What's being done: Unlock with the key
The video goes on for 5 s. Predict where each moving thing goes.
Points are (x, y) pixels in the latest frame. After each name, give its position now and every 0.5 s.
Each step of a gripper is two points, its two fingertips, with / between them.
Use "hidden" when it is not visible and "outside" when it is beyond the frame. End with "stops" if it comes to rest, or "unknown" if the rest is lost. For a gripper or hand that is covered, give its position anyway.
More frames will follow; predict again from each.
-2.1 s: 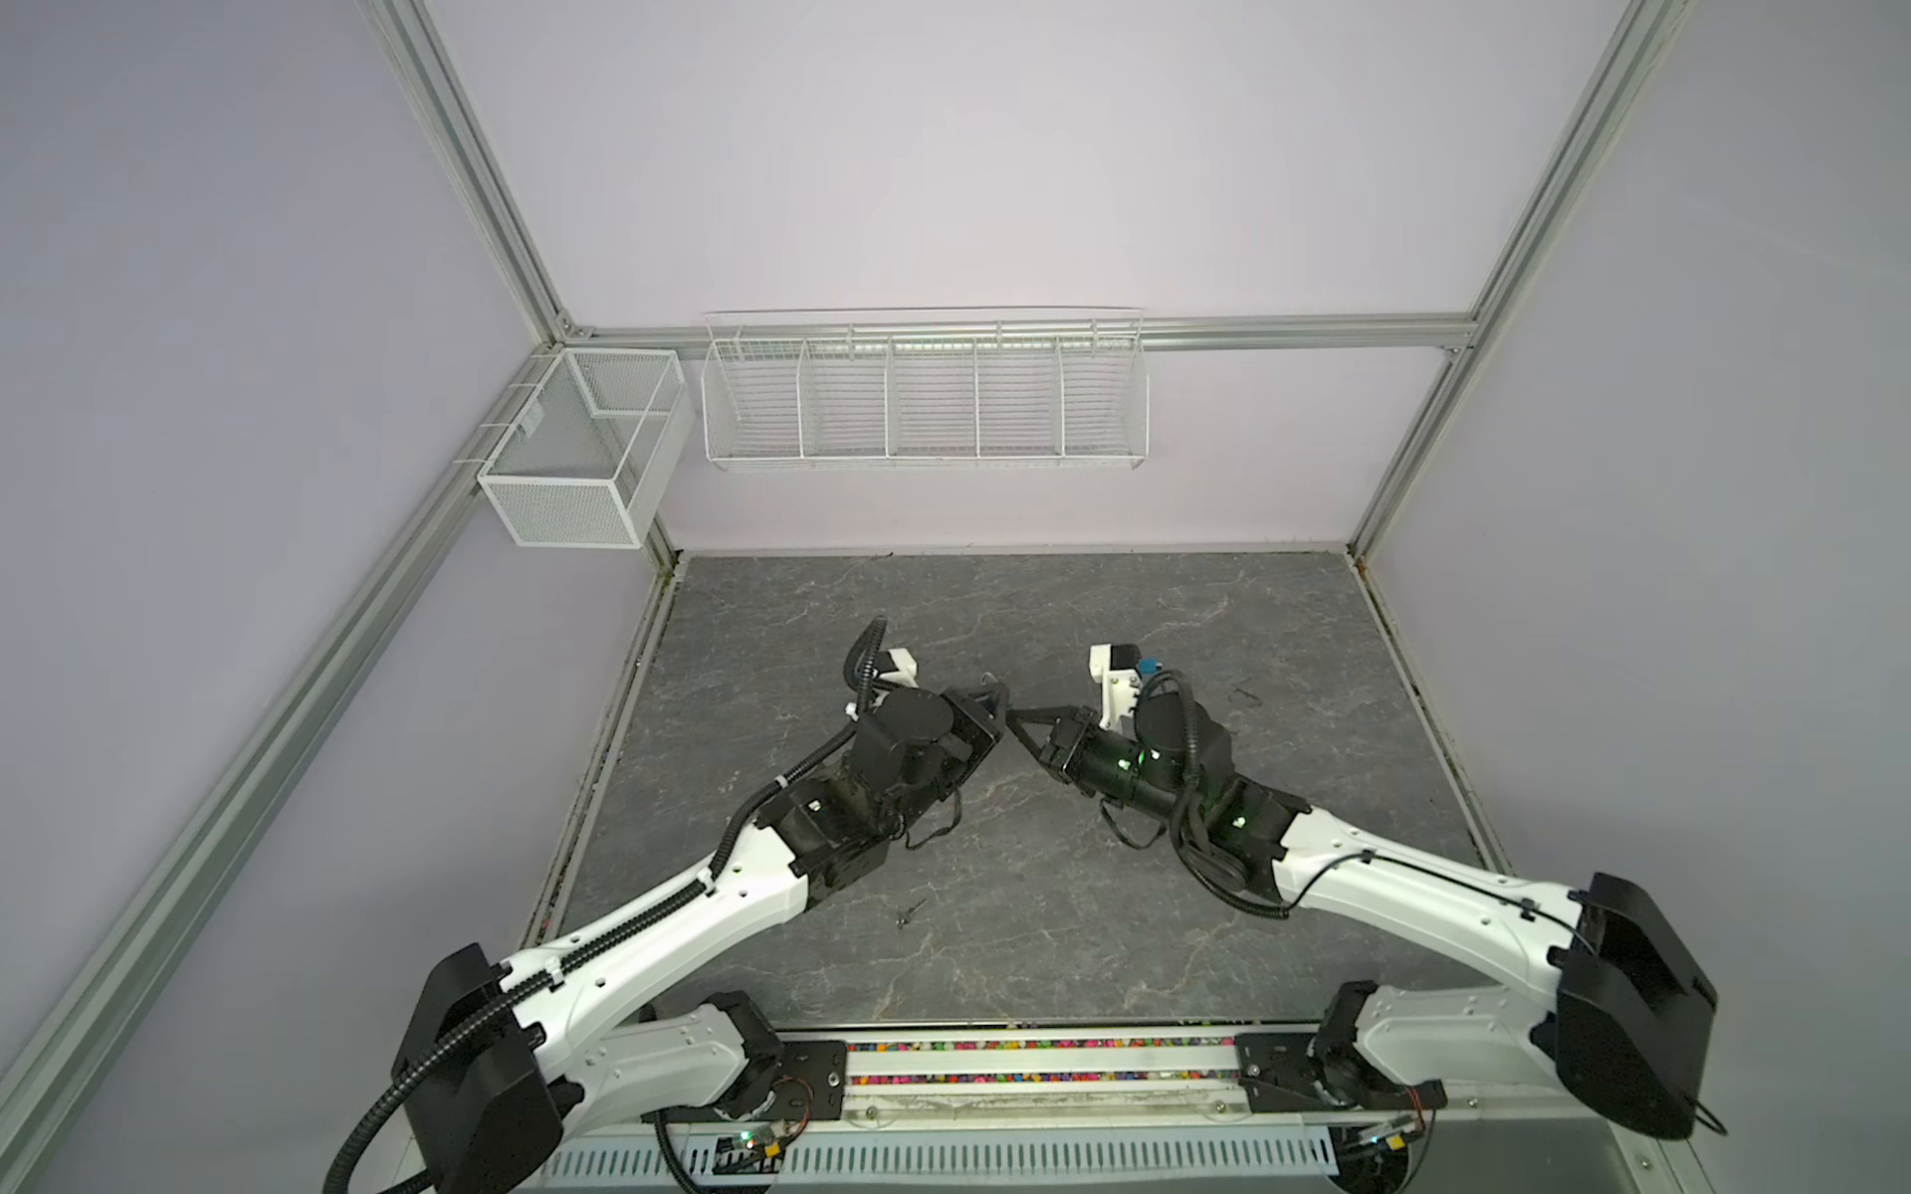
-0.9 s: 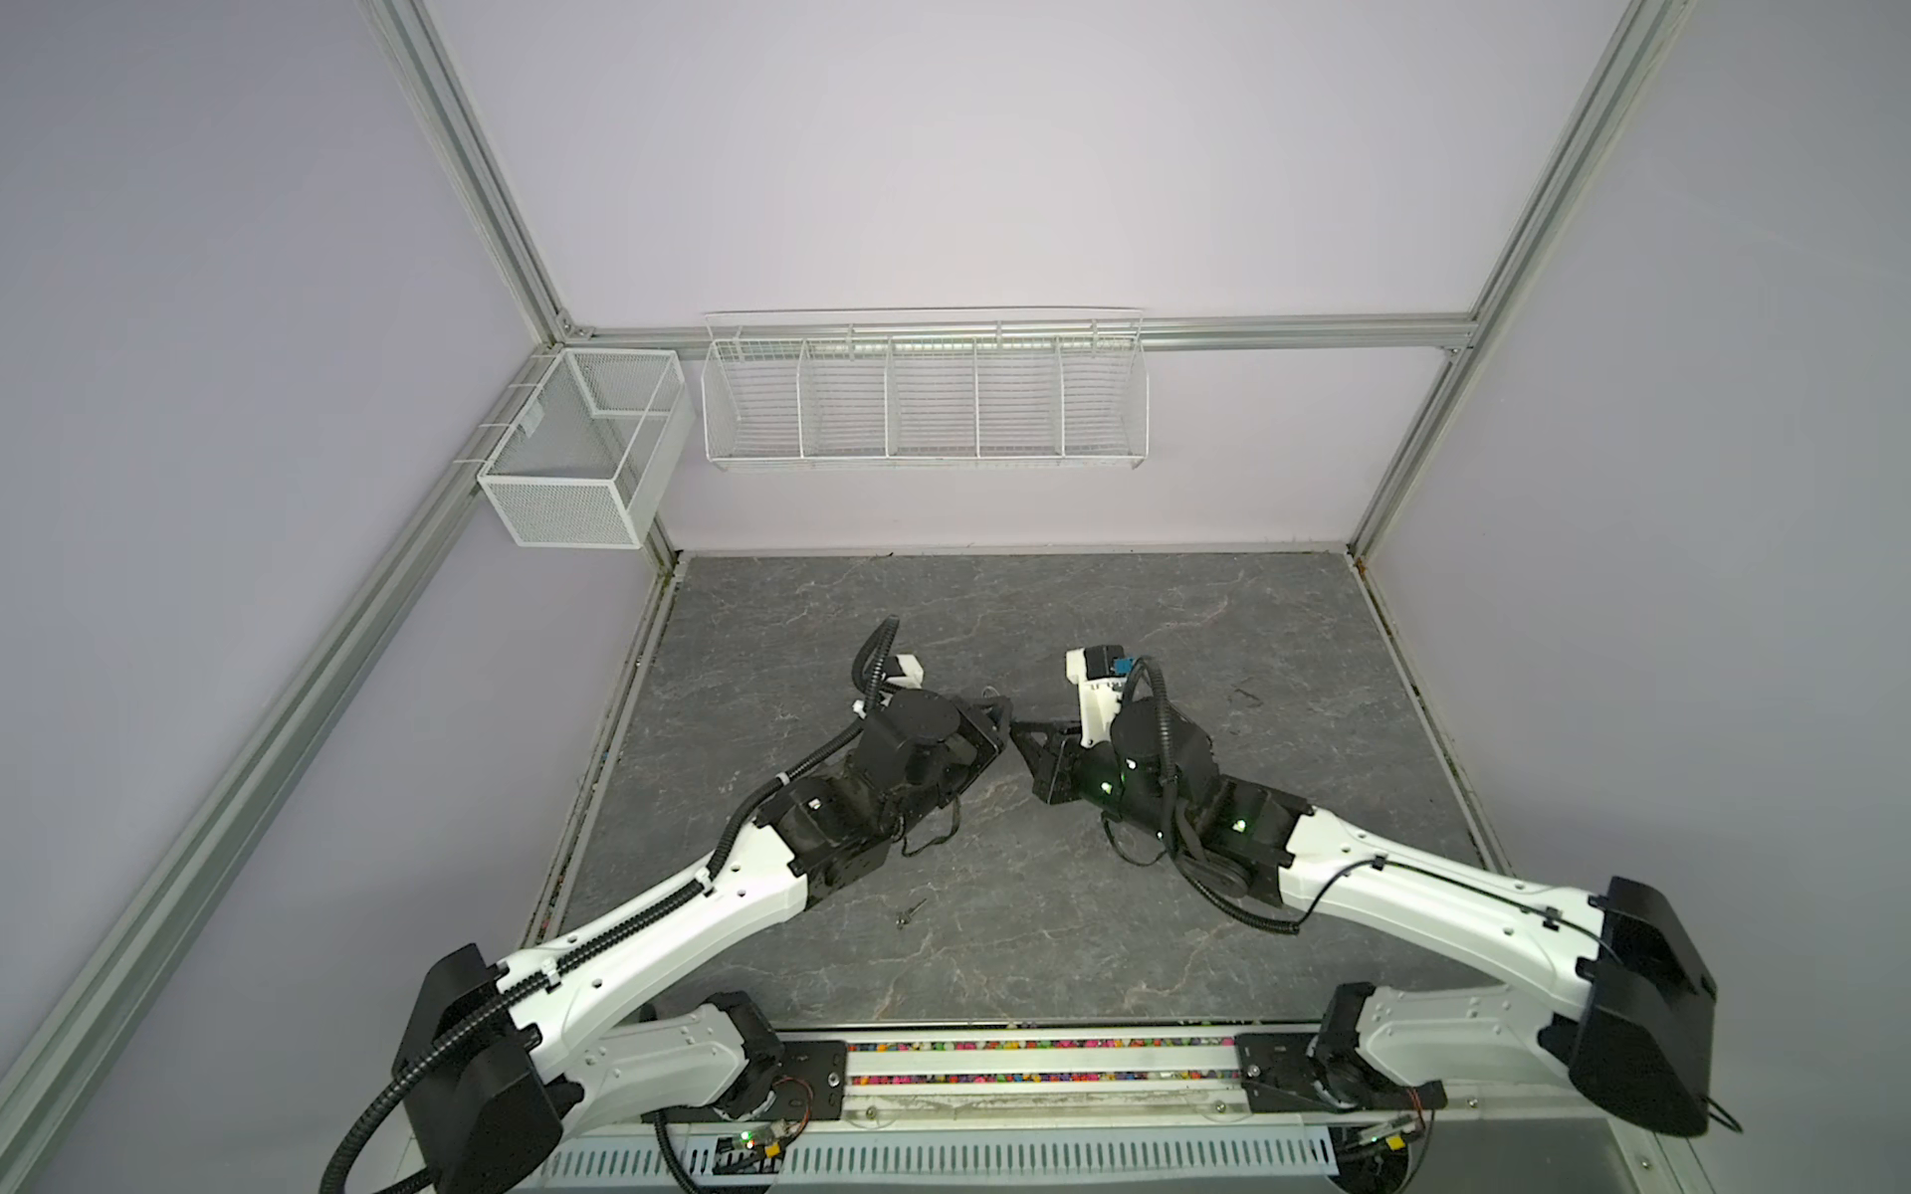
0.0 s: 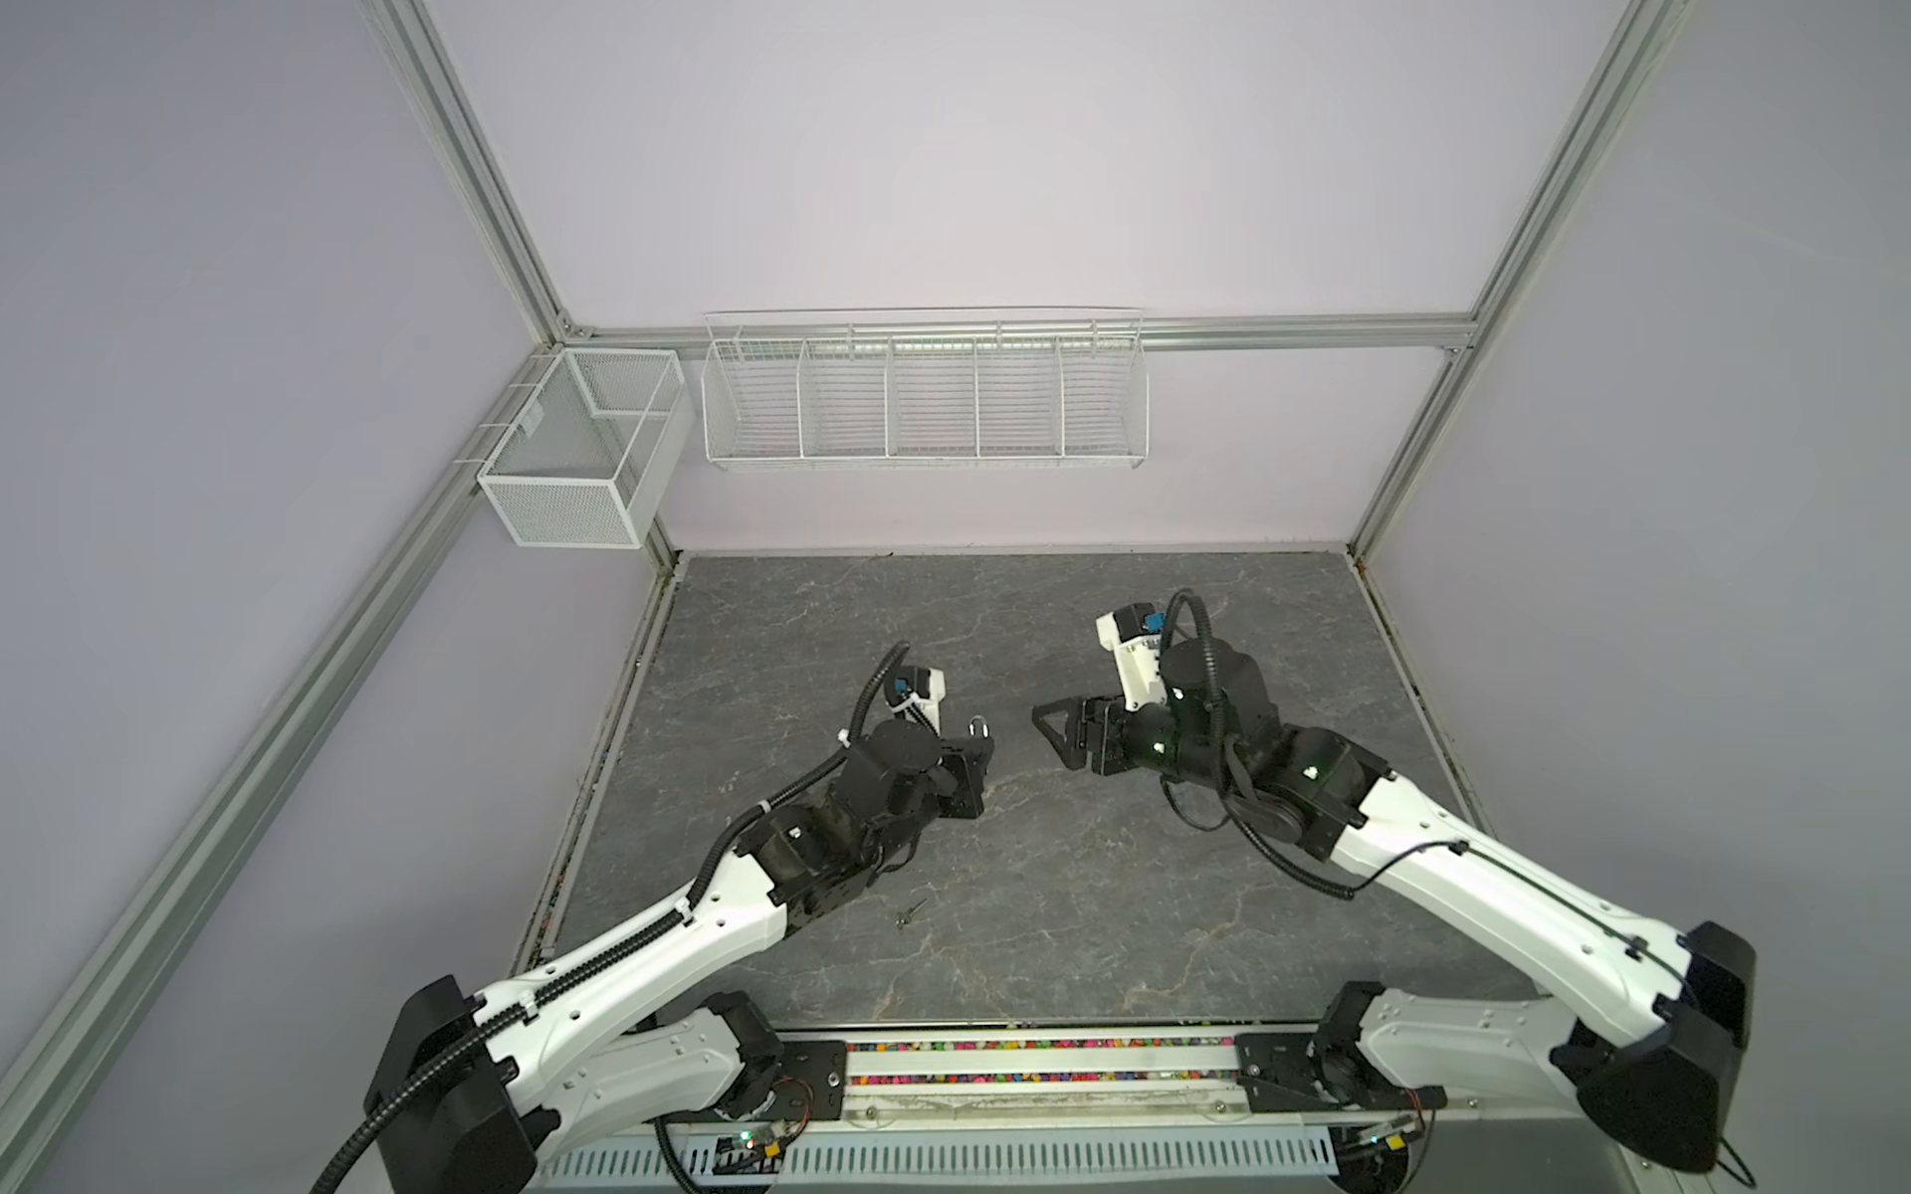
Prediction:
robot's right gripper: (1033, 716)/(1081, 707) (1009, 748)/(1067, 729) (1007, 736)/(1067, 716) (1013, 730)/(1074, 705) (1000, 731)/(1060, 705) (1016, 744)/(1075, 717) (1032, 731)/(1091, 708) (1006, 724)/(1061, 704) (1015, 735)/(1068, 714) (1071, 749)/(1134, 733) (1096, 766)/(1162, 759)

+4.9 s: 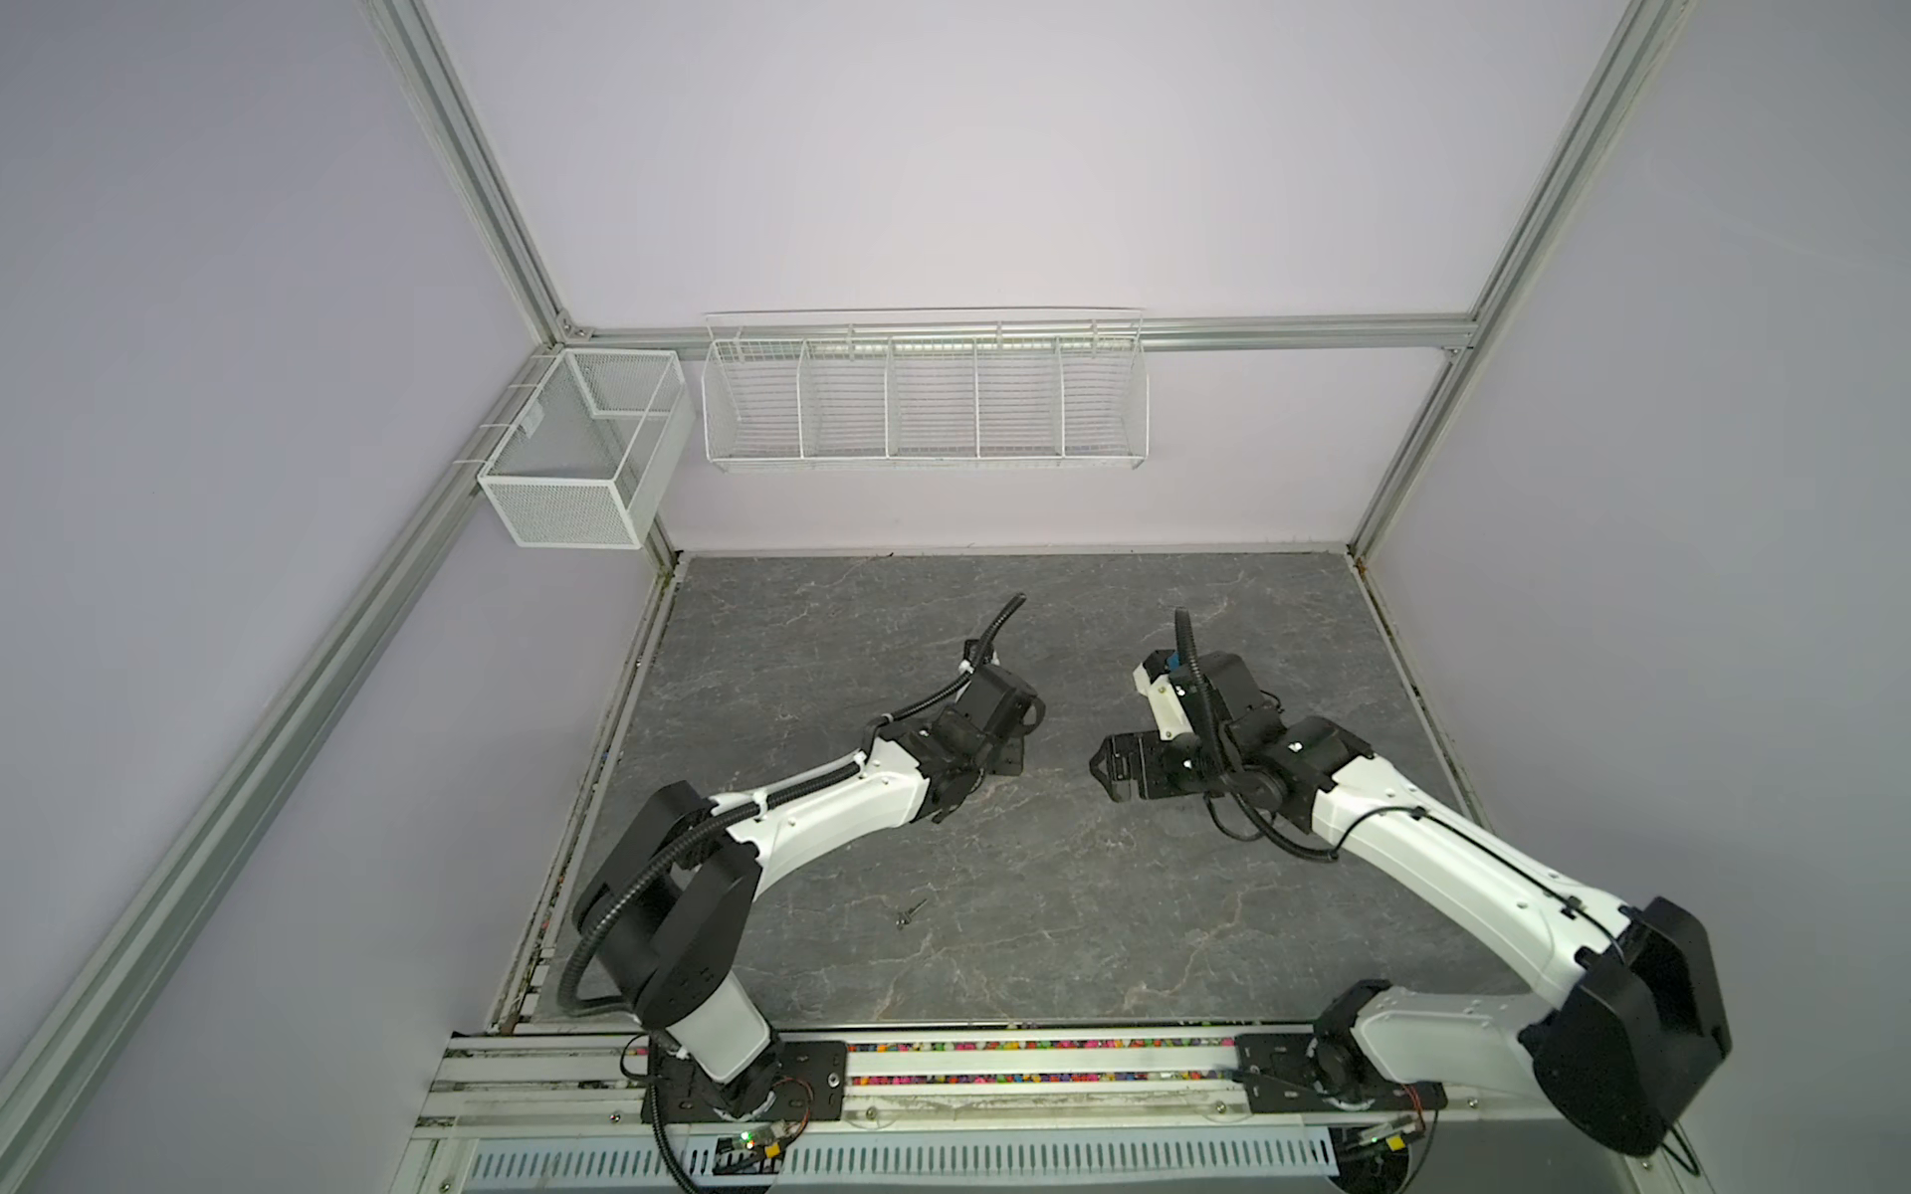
robot's left gripper: (985, 728)/(1001, 729) (970, 744)/(985, 743) (967, 750)/(981, 748) (965, 748)/(991, 744) (925, 726)/(983, 708) (802, 752)/(877, 719) (759, 777)/(837, 740) (733, 788)/(814, 748) (737, 787)/(817, 748) (763, 778)/(839, 741) (763, 782)/(838, 743)
robot's right gripper: (1093, 766)/(1159, 758) (1102, 765)/(1170, 760) (1105, 764)/(1174, 758) (1105, 765)/(1173, 760) (1070, 789)/(1138, 774) (965, 875)/(1032, 839) (901, 897)/(968, 858) (890, 915)/(954, 872) (919, 915)/(982, 873) (953, 918)/(1012, 867) (952, 906)/(978, 879)

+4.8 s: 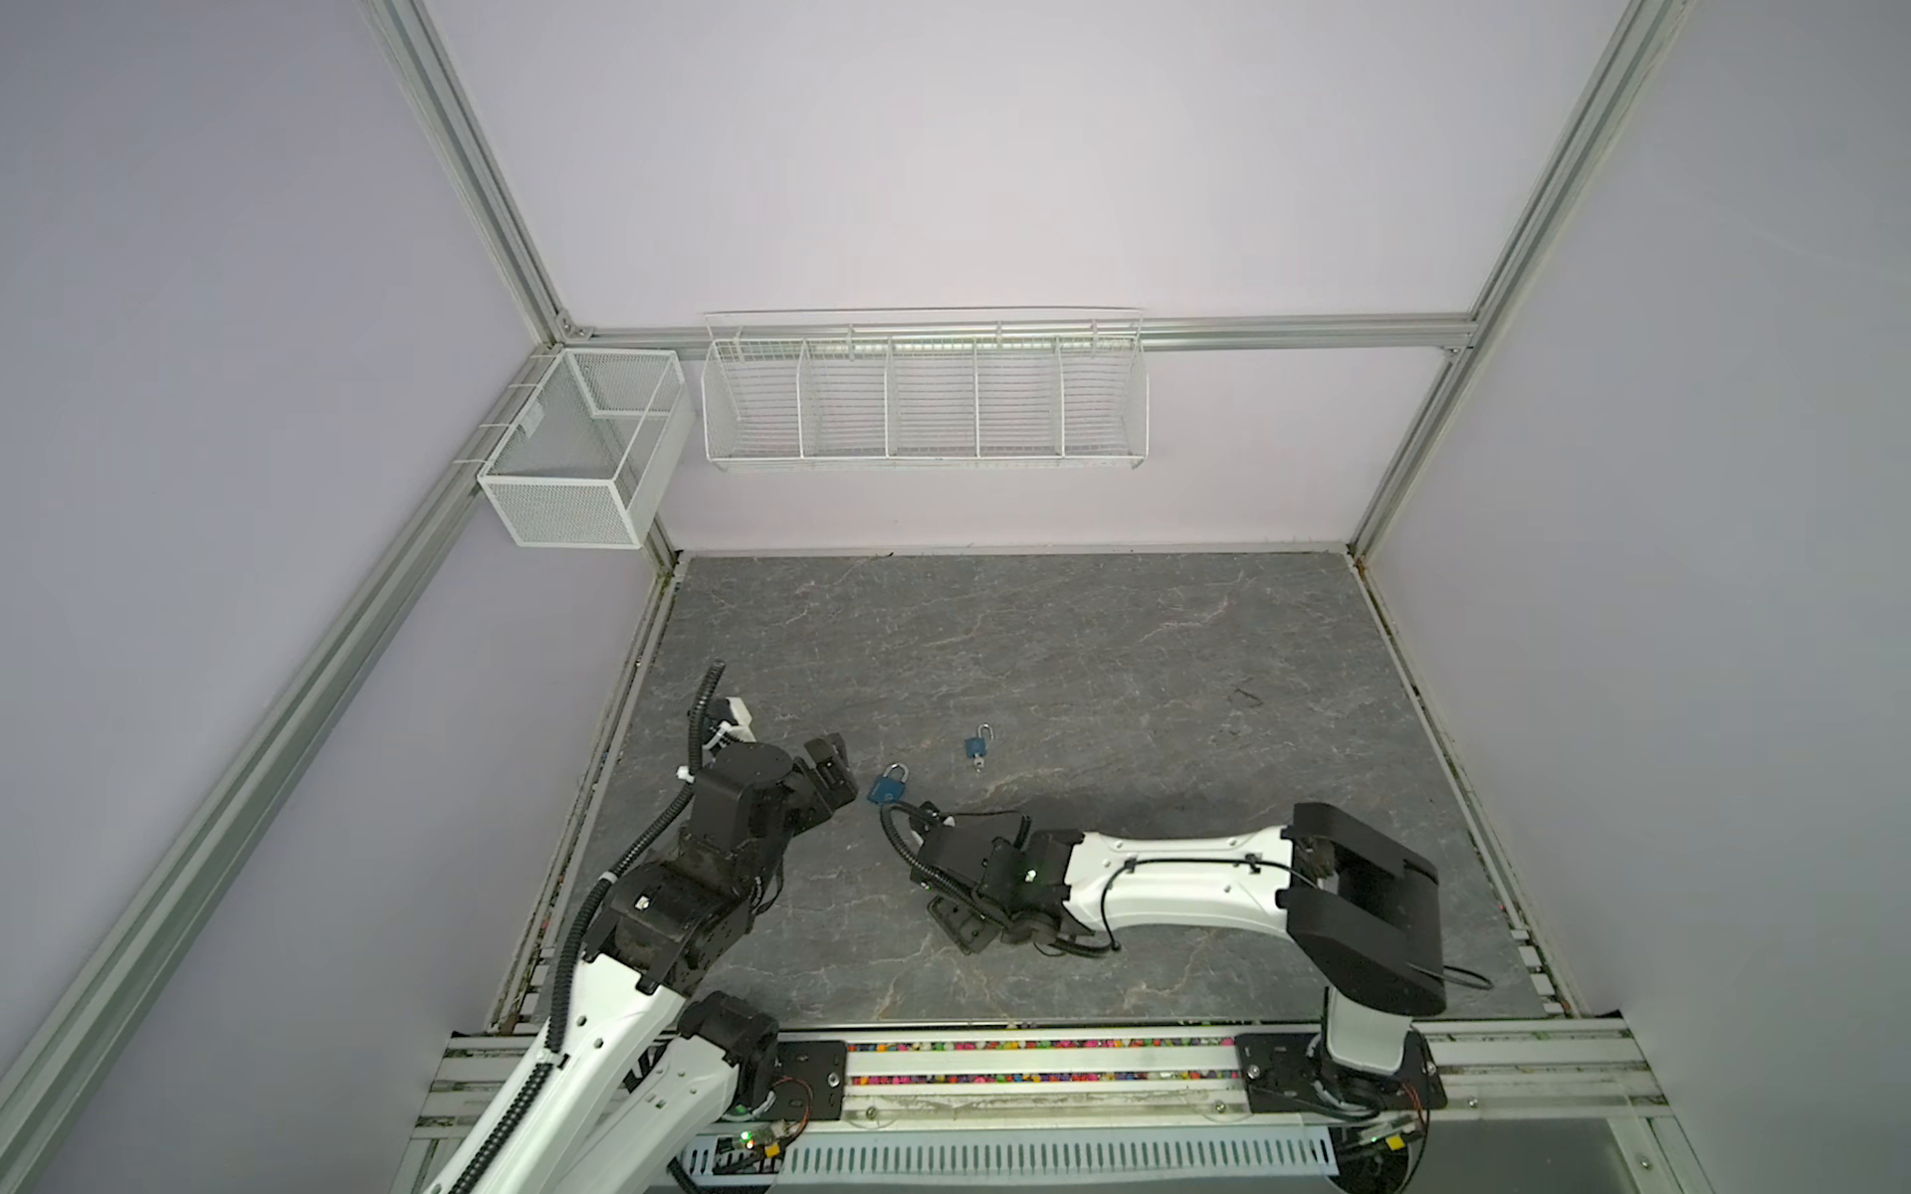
robot's left gripper: (762, 780)/(837, 741) (768, 784)/(842, 746) (775, 786)/(849, 748) (785, 781)/(857, 744) (799, 777)/(867, 740) (864, 756)/(913, 728) (959, 755)/(1004, 740) (986, 752)/(1013, 743) (997, 747)/(1001, 745) (999, 744)/(1002, 743) (1024, 698)/(1027, 699)
robot's right gripper: (947, 910)/(985, 872) (956, 902)/(975, 882) (961, 895)/(970, 886) (970, 889)/(972, 886) (990, 862)/(992, 860) (1011, 814)/(1013, 813) (1008, 798)/(1010, 796) (997, 791)/(999, 789) (995, 792)/(997, 791) (990, 794)/(1009, 780) (1037, 756)/(1067, 737)

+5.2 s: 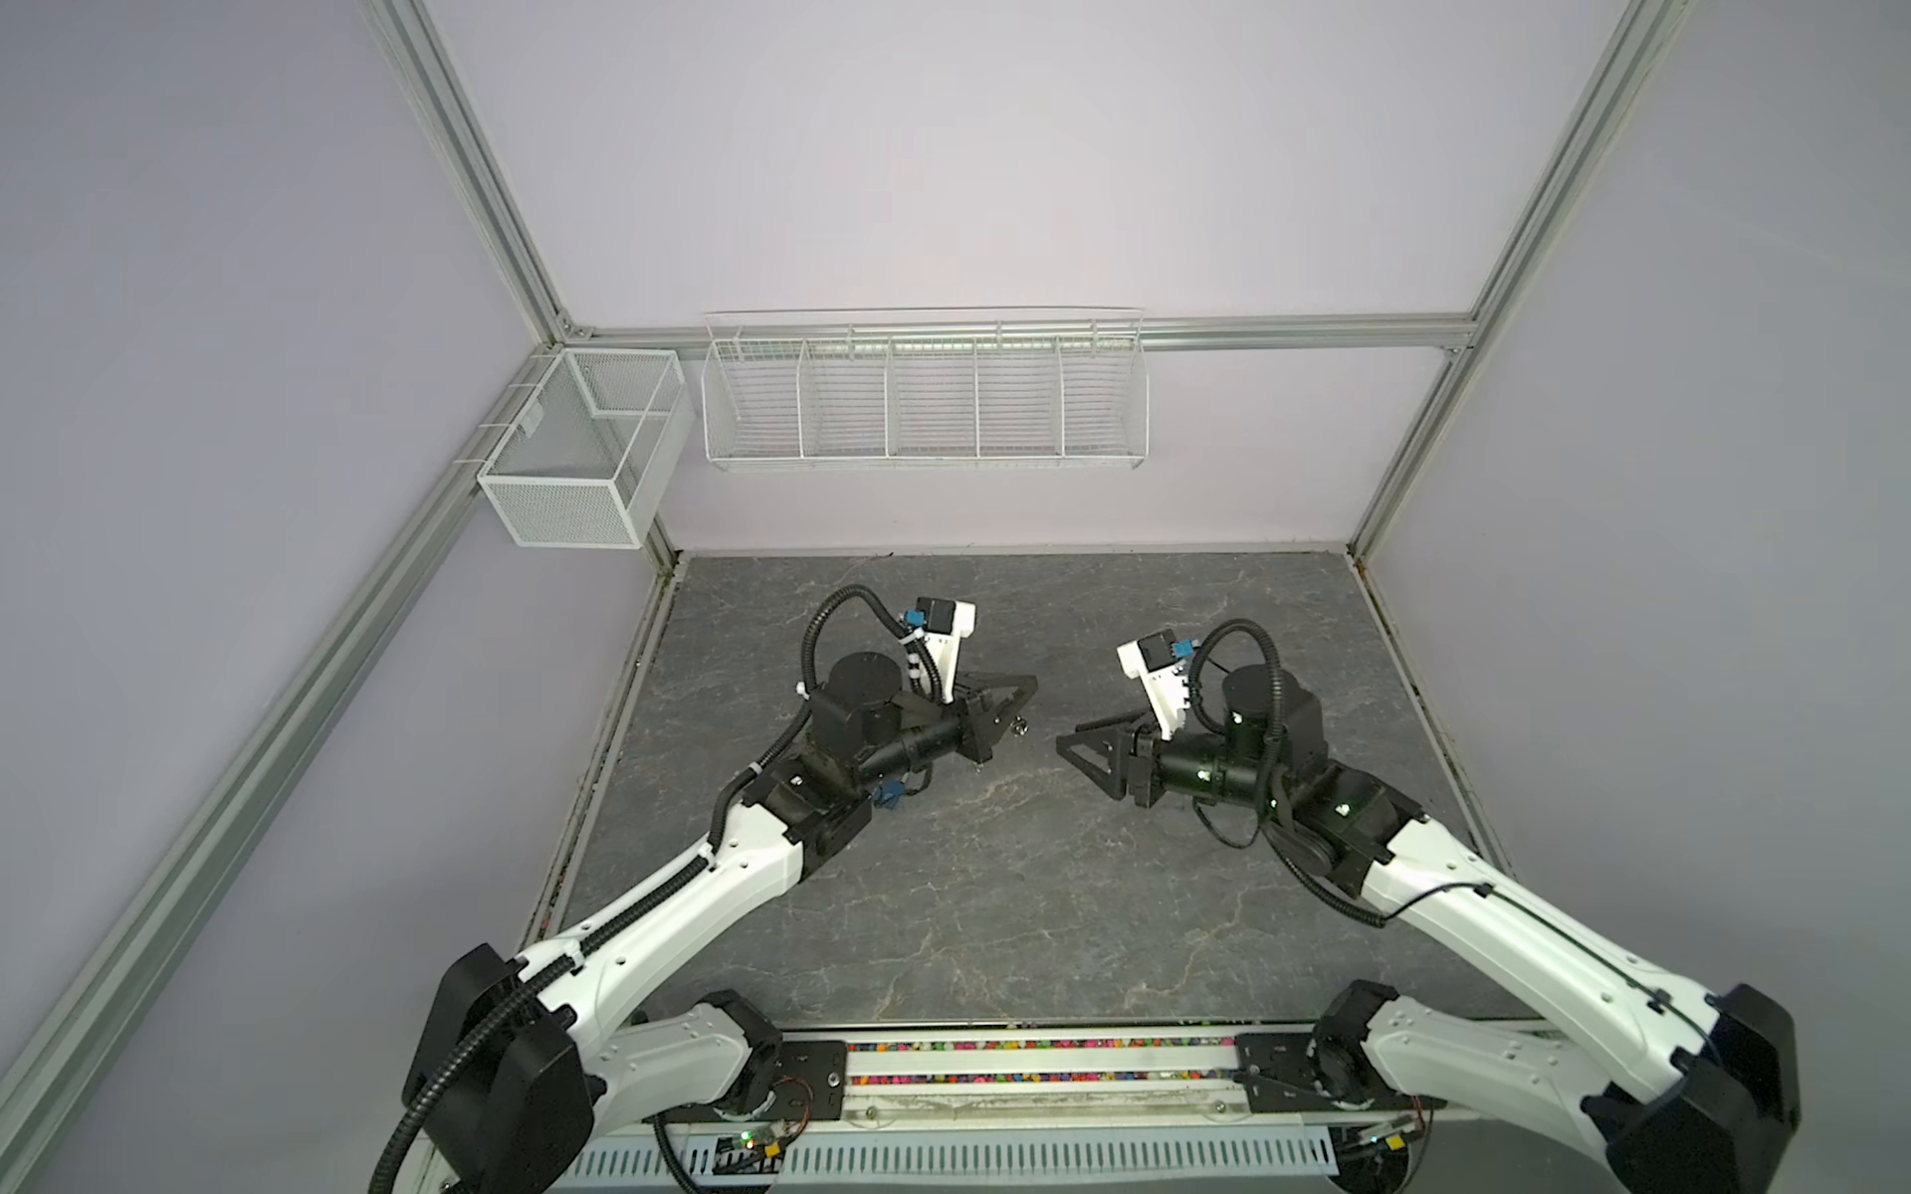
small metal key: (1021, 725) (1036, 713) (1036, 710) (1033, 707) (1035, 704) (1040, 715) (1029, 758) (1014, 766) (1023, 762) stops
robot's left gripper: (1033, 683)/(1035, 684) (1051, 669)/(1053, 670) (1055, 671)/(1056, 672) (1054, 666)/(1056, 667) (1033, 650)/(1069, 671) (914, 654)/(976, 648) (841, 756)/(913, 733) (851, 785)/(916, 767) (872, 788)/(928, 775) (885, 792)/(932, 786) (899, 784)/(942, 779)
robot's right gripper: (1056, 745)/(1075, 734) (1035, 741)/(1042, 732) (1028, 723)/(1032, 718) (1026, 717)/(1026, 717) (1031, 708)/(1032, 708) (1042, 733)/(1043, 733) (1023, 783)/(1025, 783) (1009, 784)/(1010, 784) (1024, 782)/(1025, 781) stops

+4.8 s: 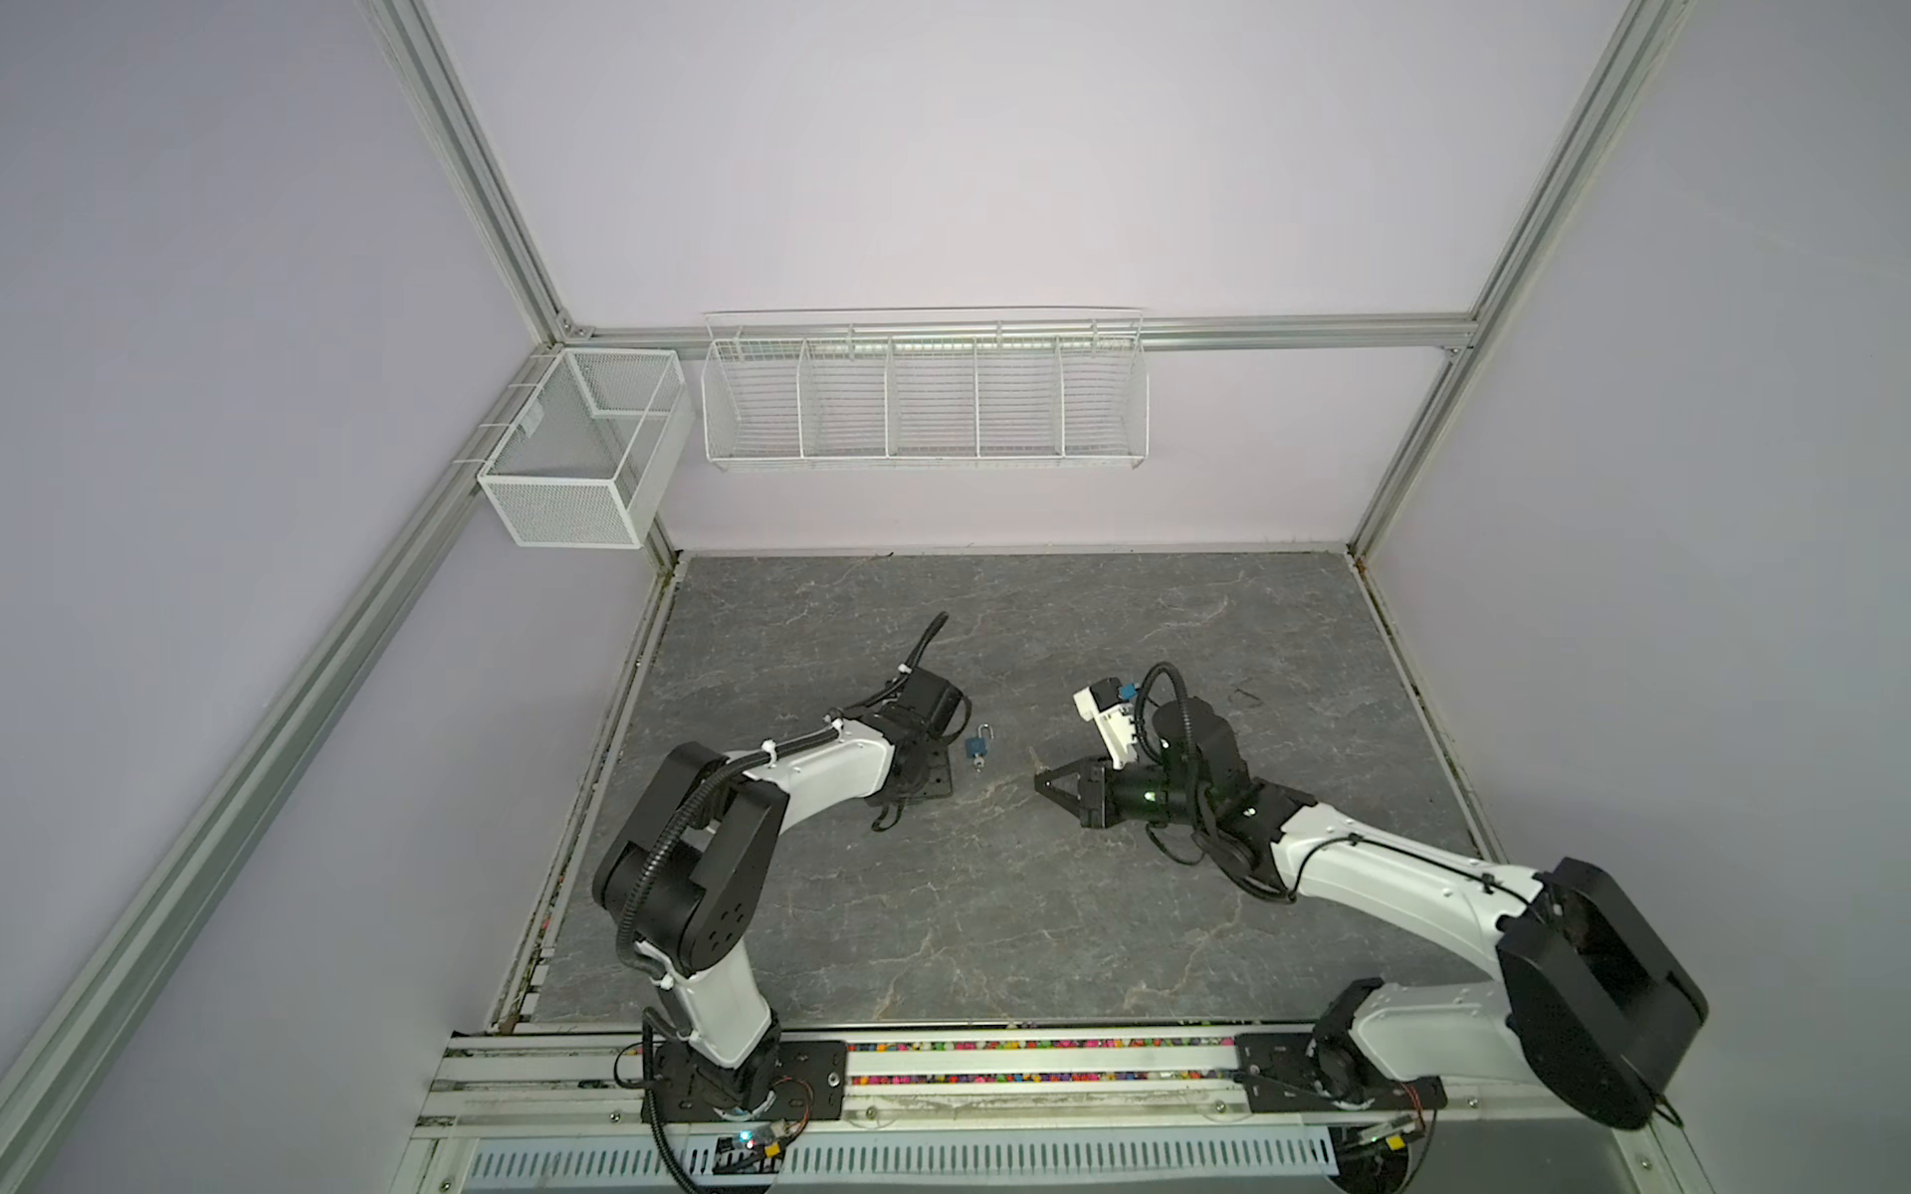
small metal key: (1036, 764) (1040, 762) (1042, 761) (1042, 761) (1042, 761) (1026, 774) (986, 778) (958, 771) (948, 763) hidden hidden
robot's left gripper: (895, 786)/(939, 780) (900, 787)/(941, 782) (900, 794)/(940, 788) (903, 794)/(932, 790) (906, 798)/(932, 794) (905, 762)/(931, 756) (914, 726)/(942, 719) stops
robot's right gripper: (1035, 784)/(1037, 784) (1040, 781)/(1041, 781) (1040, 781)/(1041, 780) (1040, 780)/(1041, 780) (1040, 780)/(1041, 780) (1026, 793)/(1028, 793) (984, 806)/(986, 806) (952, 792)/(954, 792) (946, 781)/(947, 781) (937, 774)/(938, 775) (931, 769)/(933, 770)

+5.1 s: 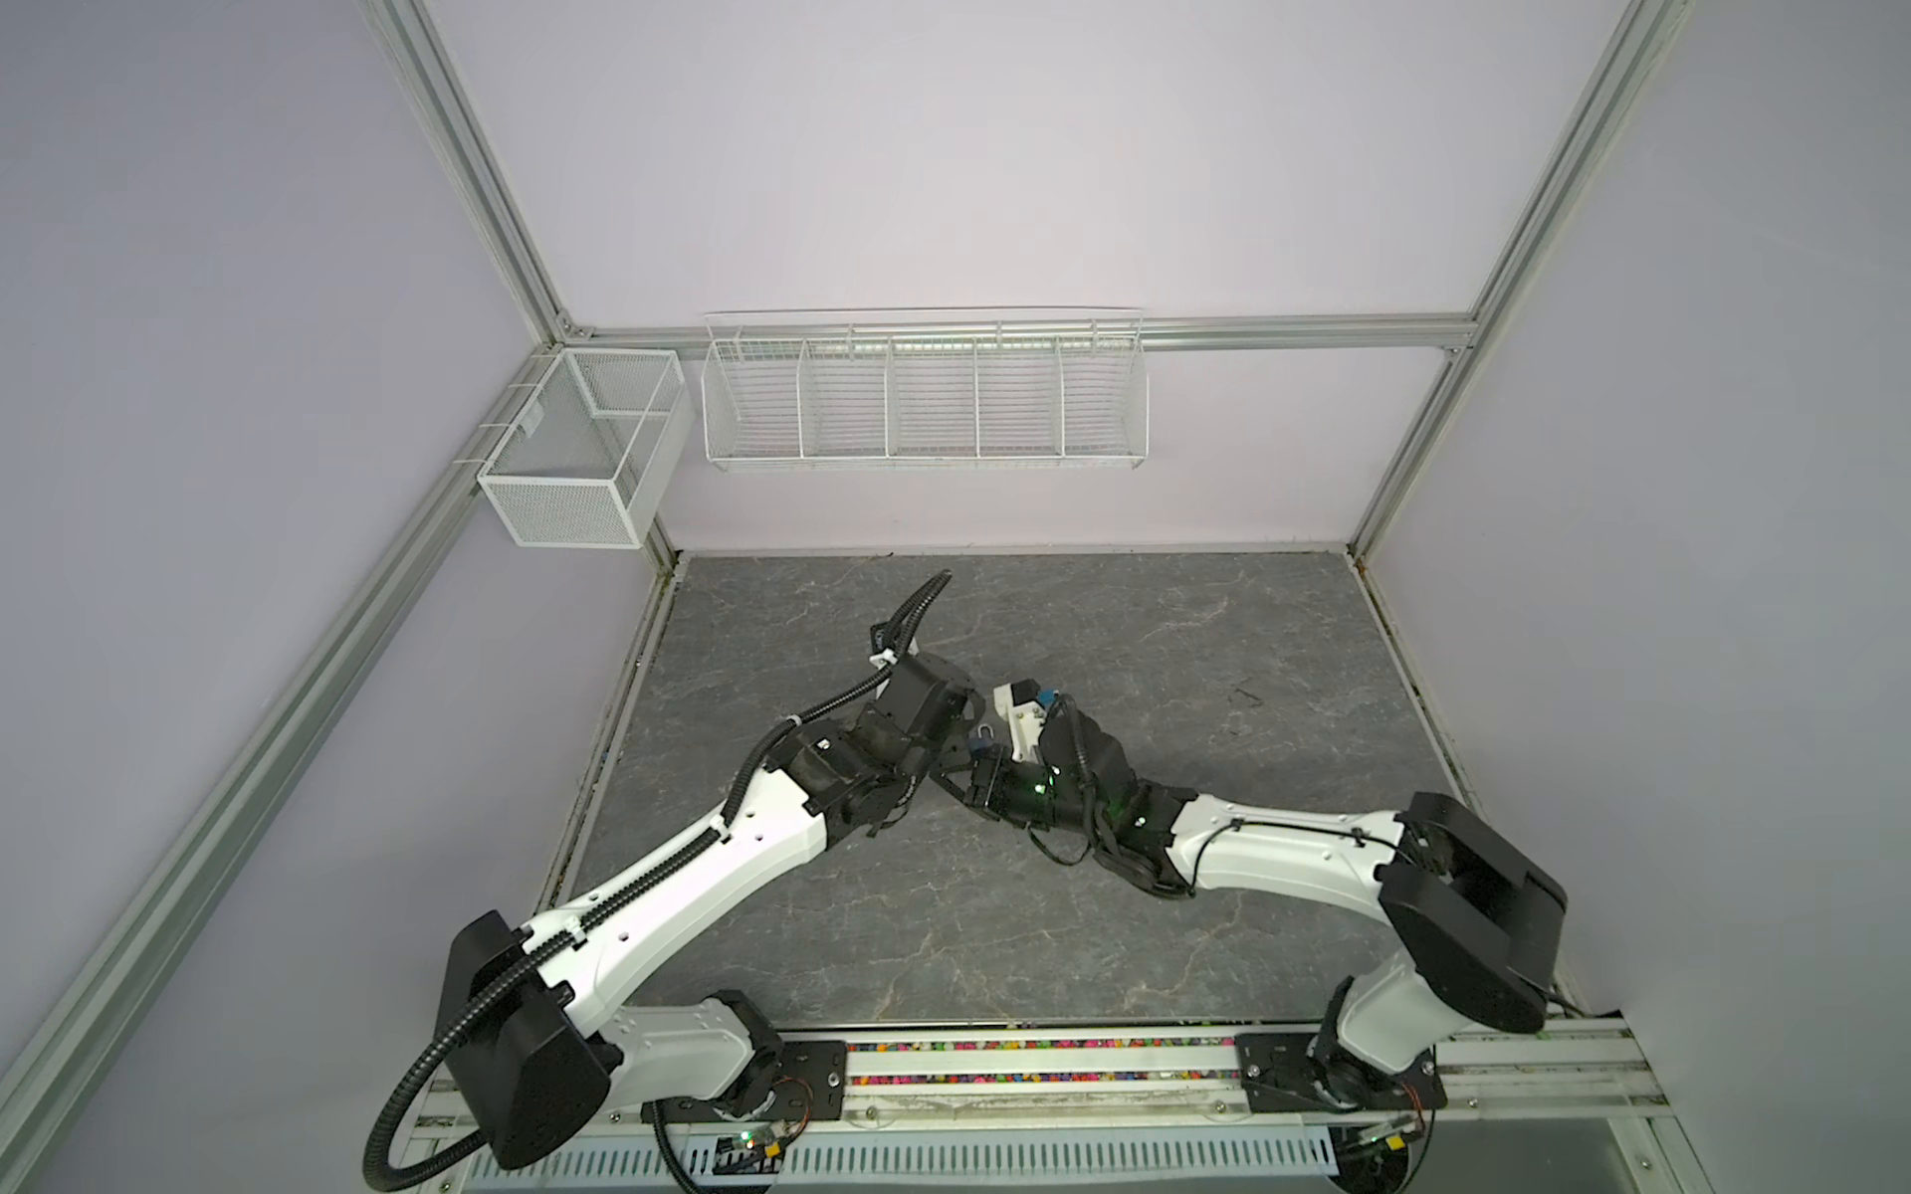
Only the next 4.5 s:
robot's right gripper: (932, 769)/(933, 770) (939, 769)/(940, 769) (941, 759)/(942, 760) (943, 760)/(950, 763) (951, 768)/(956, 770) (960, 763)/(961, 763) (957, 758)/(958, 758) (960, 758)/(963, 758) (990, 752)/(1000, 752) (974, 745)/(982, 746)

